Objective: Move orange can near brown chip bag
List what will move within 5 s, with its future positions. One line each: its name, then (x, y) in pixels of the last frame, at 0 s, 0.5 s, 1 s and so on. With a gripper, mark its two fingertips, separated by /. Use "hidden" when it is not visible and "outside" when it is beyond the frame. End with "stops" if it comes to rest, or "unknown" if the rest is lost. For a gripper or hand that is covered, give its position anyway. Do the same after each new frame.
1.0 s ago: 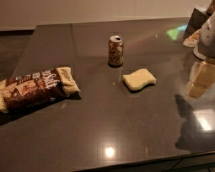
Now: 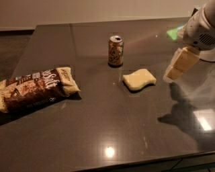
orange soda can: (116, 51) (116, 51) (116, 51) (116, 51) (116, 51) (115, 51) (110, 51) (101, 54) (89, 60) (87, 63) (86, 64)
robot gripper: (166, 80)/(178, 34) (149, 71)/(163, 32) (132, 61)/(148, 30) (119, 55)/(135, 30) (111, 55)/(124, 35) (109, 52)/(117, 39) (104, 52)/(111, 41) (96, 56)/(102, 43) (84, 63)/(88, 49) (82, 65)/(85, 51) (82, 71)/(85, 47)

